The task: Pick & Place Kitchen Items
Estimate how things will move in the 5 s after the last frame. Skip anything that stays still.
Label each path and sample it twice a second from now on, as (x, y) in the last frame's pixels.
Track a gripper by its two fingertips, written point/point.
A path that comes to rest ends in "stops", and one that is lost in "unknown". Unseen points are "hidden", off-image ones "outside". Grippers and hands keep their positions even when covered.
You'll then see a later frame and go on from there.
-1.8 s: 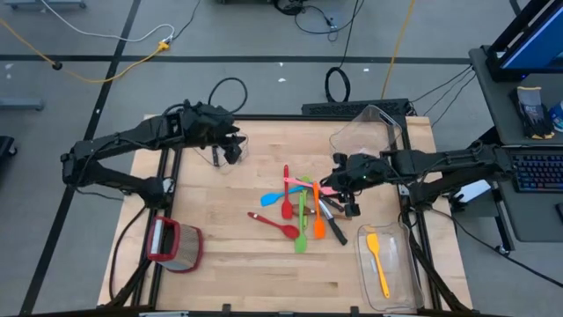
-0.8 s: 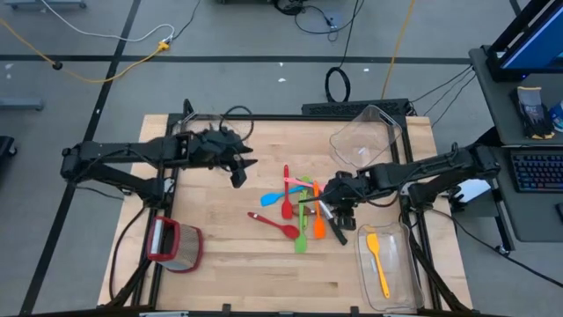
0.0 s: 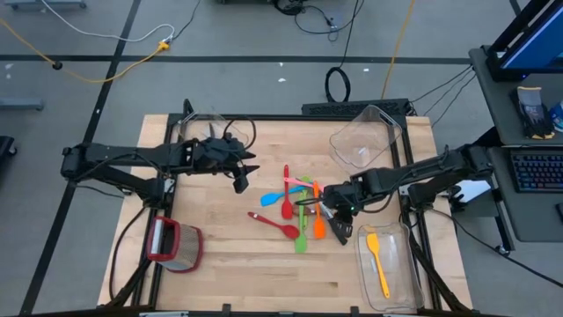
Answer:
robot's left gripper: (256, 156)/(260, 166) (259, 169)/(261, 178) (262, 183)/(263, 193) (262, 191)/(261, 202) (248, 190)/(247, 201) (236, 192)/(233, 203) stops
robot's right gripper: (336, 222)/(338, 215) (334, 226)/(336, 220) (334, 228)/(337, 222) (333, 230)/(338, 224) (333, 232)/(338, 227) (330, 233)/(336, 228) (334, 232)/(340, 227) (331, 229)/(337, 225) (331, 234)/(337, 229) (331, 233)/(337, 230) (336, 231)/(341, 229)

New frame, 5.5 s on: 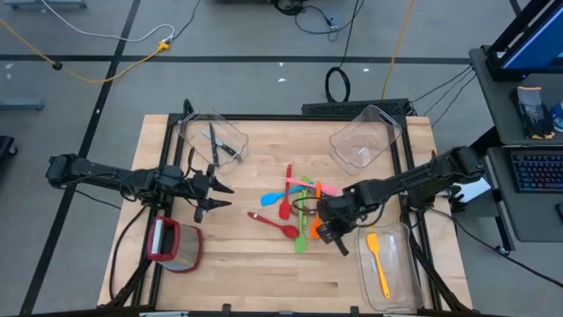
black-handled knife: (333, 232) (298, 219) (280, 192) (285, 179) (290, 177) (288, 172) (273, 157) (275, 146) (277, 143) (273, 143) (270, 143)
robot's left gripper: (234, 193)/(232, 204) (234, 191)/(232, 202) (233, 183)/(230, 192) (231, 168)/(230, 175) (231, 166)/(230, 172) (230, 164)/(229, 171) (242, 161)/(243, 171) (264, 163)/(267, 174) (266, 152)/(272, 161) stops
robot's right gripper: (332, 239)/(336, 236) (291, 225)/(291, 222) (277, 198)/(276, 192) (281, 188)/(279, 182) (298, 197)/(294, 191) (285, 180)/(282, 175) (269, 165)/(269, 160) (272, 149)/(274, 145) (273, 148)/(275, 145) (266, 150)/(268, 147) (264, 152)/(267, 148)

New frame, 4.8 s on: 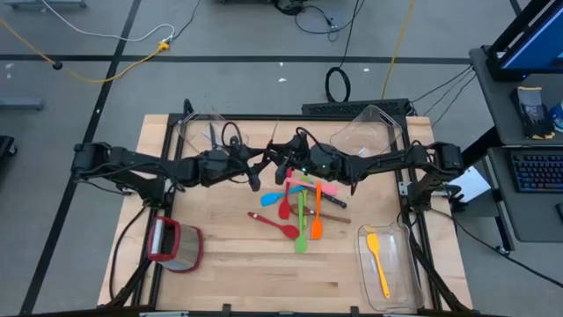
black-handled knife: (270, 143) (270, 144) (271, 144) (267, 139) (244, 126) (220, 126) (215, 137) (213, 144) stops
robot's left gripper: (267, 149)/(272, 158) (268, 149)/(273, 157) (272, 156)/(273, 159) (266, 155)/(267, 157) (246, 139)/(248, 140) (226, 145)/(228, 145) (225, 151)/(227, 150) (221, 158)/(222, 157) stops
robot's right gripper: (264, 151)/(267, 147) (264, 153)/(267, 149) (264, 155)/(267, 151) (265, 168)/(270, 160) (267, 172)/(273, 163) (268, 171)/(273, 162) (269, 176)/(272, 166) (273, 174)/(276, 163) stops

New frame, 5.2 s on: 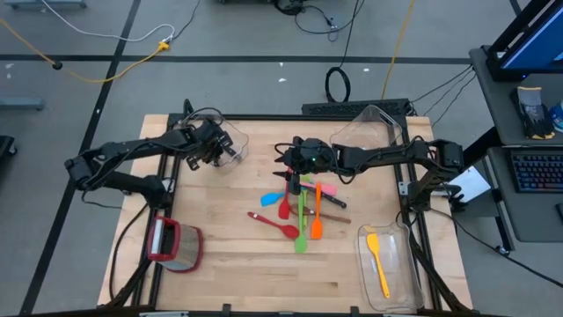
robot's left gripper: (219, 155)/(221, 154) (218, 155)/(223, 152) (224, 147)/(230, 143) (226, 136)/(230, 134) (230, 144)/(230, 144) (235, 169)/(235, 169) (235, 187)/(235, 188) (244, 201)/(244, 201) (261, 204)/(261, 206) (272, 208)/(272, 210) (278, 210)/(277, 216)
robot's right gripper: (273, 172)/(275, 161) (273, 172)/(275, 161) (273, 172)/(275, 161) (280, 177)/(281, 166) (285, 189)/(286, 178) (278, 196)/(279, 185) (277, 200)/(278, 190) (277, 200)/(278, 190) (283, 192)/(284, 182) (314, 188)/(314, 178) (334, 187)/(335, 177)

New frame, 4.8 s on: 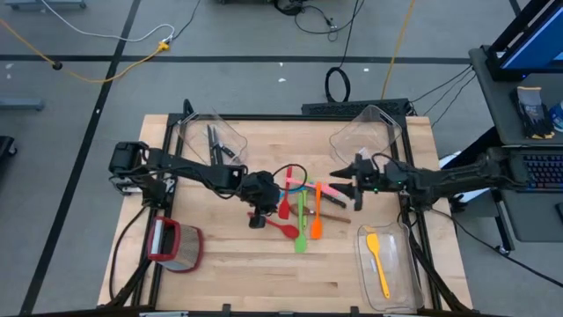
red silicone spoon: (276, 225) (276, 225) (276, 225) (276, 225) (276, 224) (275, 214) (273, 201) (270, 188) (252, 173) (270, 156) (275, 132)
robot's left gripper: (277, 209)/(277, 213) (276, 214)/(274, 223) (275, 218)/(273, 227) (277, 217)/(274, 226) (274, 223)/(274, 224) (273, 219)/(272, 219) (274, 204)/(274, 205) (270, 192)/(270, 193) (259, 180)/(258, 181) (273, 161)/(273, 162) (280, 135)/(279, 135)
robot's right gripper: (329, 184)/(329, 175) (341, 190)/(342, 181) (341, 187)/(343, 178) (341, 187)/(343, 178) (341, 184)/(343, 175) (341, 183)/(343, 176) (341, 179)/(344, 171) stops

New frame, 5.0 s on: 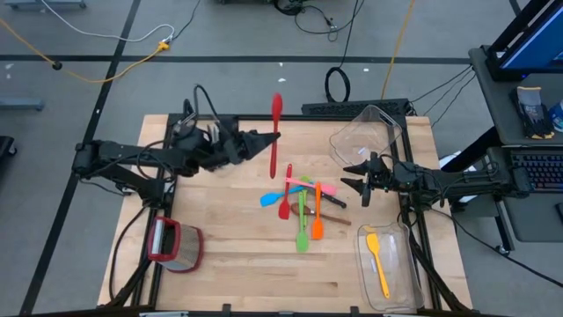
red silicone spoon: (275, 132) (278, 135) (281, 137) (289, 136) (313, 124) (318, 126) (318, 127) (321, 130) (322, 132) (321, 136) (321, 137)
robot's left gripper: (280, 135)/(279, 135) (284, 144)/(284, 144) (278, 143)/(279, 143) (291, 134)/(291, 134) (316, 131)/(317, 131) (318, 131)/(319, 131) (318, 132)/(319, 132) (322, 136)/(322, 137) (323, 138)/(323, 138) (322, 139)/(323, 140) (315, 133)/(322, 140)
robot's right gripper: (341, 178)/(343, 169) (341, 178)/(343, 169) (341, 176)/(343, 167) (338, 169)/(339, 160) (331, 162)/(333, 154) (320, 158)/(324, 146) (307, 154)/(312, 141) (307, 157)/(311, 144) (308, 154)/(310, 148) (308, 154)/(309, 152) (313, 149)/(314, 147)

